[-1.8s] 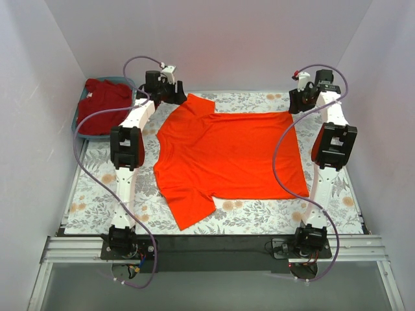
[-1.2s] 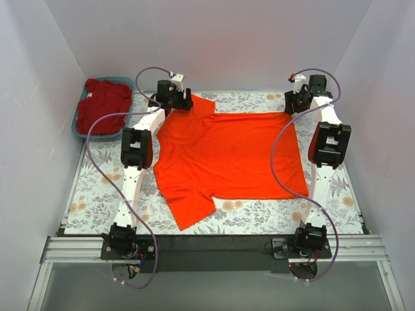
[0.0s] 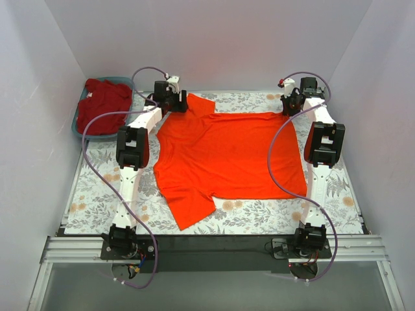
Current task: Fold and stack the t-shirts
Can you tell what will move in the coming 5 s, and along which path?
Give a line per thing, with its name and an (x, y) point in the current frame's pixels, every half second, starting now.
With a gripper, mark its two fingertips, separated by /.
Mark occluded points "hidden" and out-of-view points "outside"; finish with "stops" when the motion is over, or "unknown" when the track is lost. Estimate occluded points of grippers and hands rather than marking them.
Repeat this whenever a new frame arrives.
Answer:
orange t-shirt: (223, 157) (223, 157) (223, 157) (223, 157) (223, 157) (223, 159) (223, 161) (223, 164) stops
robot's left gripper: (181, 107)/(190, 101) (183, 104)/(188, 101) (185, 106)/(188, 104) (186, 103)/(186, 103) (182, 97)/(182, 97) (179, 106)/(179, 106) (176, 113)/(176, 113) (176, 127)/(176, 127) (175, 135)/(175, 135) (174, 139)/(174, 139) (175, 122)/(180, 119)
robot's right gripper: (284, 112)/(284, 112) (284, 112)/(284, 112) (284, 112)/(284, 112) (285, 112)/(285, 112) (289, 107)/(289, 107) (291, 113)/(291, 113) (292, 116)/(292, 116) (292, 120)/(292, 120) (292, 127)/(292, 127) (291, 133)/(293, 131) (294, 123)/(299, 118)

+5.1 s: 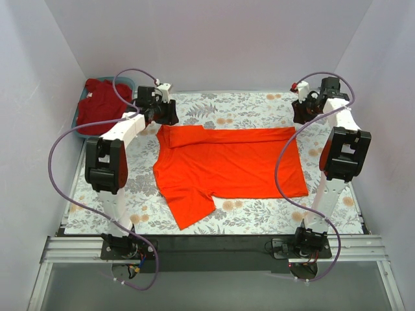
robot's left gripper: (176, 121)/(181, 117) (175, 127)/(181, 123) (175, 130)/(180, 126) (181, 129)/(181, 129) (182, 129)/(182, 129) (185, 169)/(186, 169) (186, 158)/(194, 158) (208, 164)/(212, 164) (164, 129)/(172, 122) (164, 133)/(170, 126) (169, 138)/(169, 138)
robot's right gripper: (294, 120)/(299, 116) (283, 120)/(288, 116) (283, 121)/(289, 117) (287, 131)/(292, 126) (292, 139)/(295, 137) (286, 137)/(291, 131) (276, 139)/(280, 134) (278, 139)/(283, 136) (285, 128)/(290, 125) (288, 131)/(293, 127) (289, 132)/(294, 129)

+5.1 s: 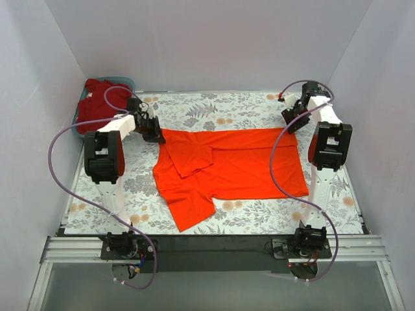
orange t-shirt: (223, 168) (223, 168) (223, 168) (224, 168) (222, 165) (219, 158) stops
robot's left gripper: (168, 140)/(168, 140) (166, 140)/(171, 133) (168, 137)/(168, 137) (166, 143)/(166, 143) (165, 130)/(165, 130) (160, 124)/(168, 116) (158, 149)/(168, 147) (165, 178)/(175, 180) (162, 181)/(172, 184) (162, 187)/(167, 190) (162, 192)/(162, 192)
robot's right gripper: (289, 132)/(294, 129) (289, 133)/(294, 129) (290, 133)/(294, 129) (290, 133)/(294, 129) (289, 132)/(294, 128) (284, 127)/(296, 120) (289, 150)/(297, 140) (285, 190)/(289, 182) (290, 188)/(291, 185) (291, 185)/(291, 185) (294, 188)/(294, 188)

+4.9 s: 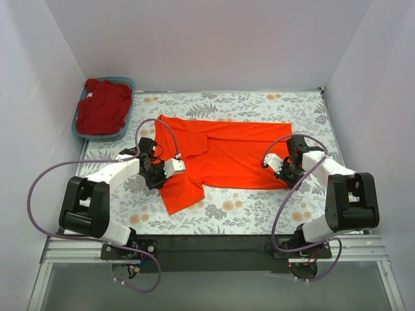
orange t-shirt: (218, 157) (223, 157) (224, 152) (224, 149) stops
robot's left gripper: (163, 192)/(163, 192) (162, 177)/(162, 177) (169, 157)/(169, 157) (169, 151)/(169, 151) (171, 148)/(171, 148) (172, 145)/(172, 145) (171, 142)/(177, 144) (155, 156)/(163, 152) (157, 161)/(165, 155) (158, 164)/(166, 157) (164, 162)/(165, 161)
robot's right gripper: (291, 187)/(291, 187) (297, 177)/(297, 177) (297, 160)/(297, 160) (296, 153)/(296, 153) (296, 153)/(296, 153) (296, 155)/(296, 155) (294, 157)/(298, 148) (303, 163)/(312, 160) (294, 167)/(304, 167) (295, 168)/(299, 169) (296, 169)/(296, 169)

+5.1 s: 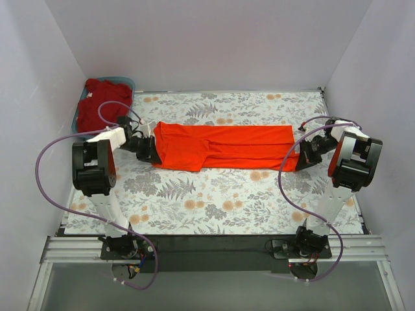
robot's left gripper: (164, 162)/(165, 161) (155, 155)/(155, 155) (153, 171)/(157, 167) (155, 173)/(162, 169) (163, 176)/(170, 171) (168, 170)/(172, 167) (168, 173)/(170, 172) (170, 170)/(170, 170) (179, 140)/(179, 140) (183, 129)/(183, 129) (181, 140)/(186, 133)
robot's right gripper: (296, 169)/(296, 169) (302, 169)/(302, 169) (299, 178)/(305, 176) (300, 165)/(307, 163) (294, 164)/(300, 162) (294, 164)/(300, 162) (294, 163)/(300, 161) (295, 163)/(300, 161) (296, 160)/(300, 159) (297, 160)/(300, 159) (294, 165)/(296, 164)

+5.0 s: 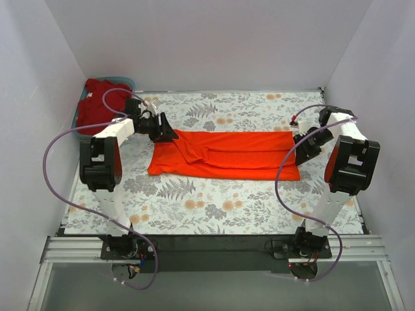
robot's left gripper: (177, 139)/(181, 132) (197, 164)/(203, 160) (201, 160)/(208, 157) (197, 145)/(204, 140) (177, 145)/(183, 141) (159, 174)/(166, 170) (160, 124)/(167, 121) (177, 126)/(184, 121) (183, 136)/(191, 132) (199, 123)/(207, 120) (198, 109)/(209, 104)
robot's right gripper: (295, 164)/(298, 163) (288, 168)/(291, 167) (290, 166)/(293, 165) (290, 165)/(294, 163) (283, 160)/(287, 159) (280, 162)/(282, 160) (270, 173)/(273, 171) (271, 160)/(273, 159) (269, 177)/(270, 176) (238, 197)/(239, 194) (248, 198)/(249, 196)

